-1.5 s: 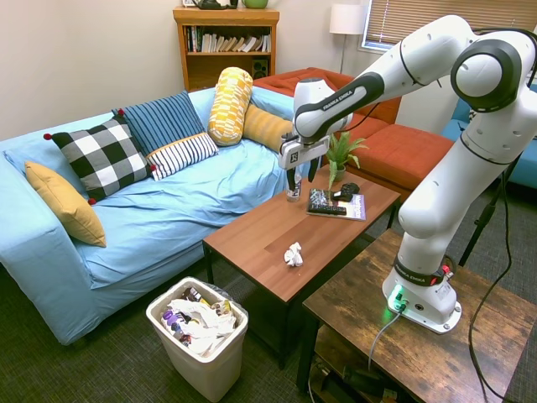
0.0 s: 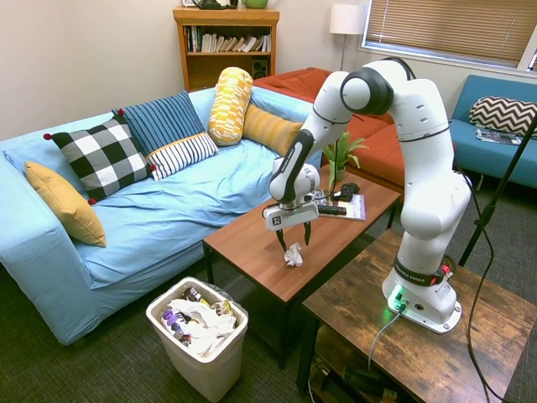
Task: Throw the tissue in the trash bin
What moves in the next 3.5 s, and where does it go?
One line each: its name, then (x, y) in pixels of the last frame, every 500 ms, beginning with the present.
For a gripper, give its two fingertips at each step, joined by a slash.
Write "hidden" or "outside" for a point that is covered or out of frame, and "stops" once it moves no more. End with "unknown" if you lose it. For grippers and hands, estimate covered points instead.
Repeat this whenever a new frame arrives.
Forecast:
crumpled white tissue: (293, 255) (293, 255) (293, 254) (290, 245) (269, 228) (228, 238) (205, 267) (202, 278)
robot gripper: (286, 251)/(307, 245) (285, 256)/(306, 250) (286, 258)/(301, 253) (287, 250)/(295, 247) (267, 233)/(273, 230) (224, 244)/(229, 240) (203, 273)/(208, 269) (200, 284)/(205, 280)

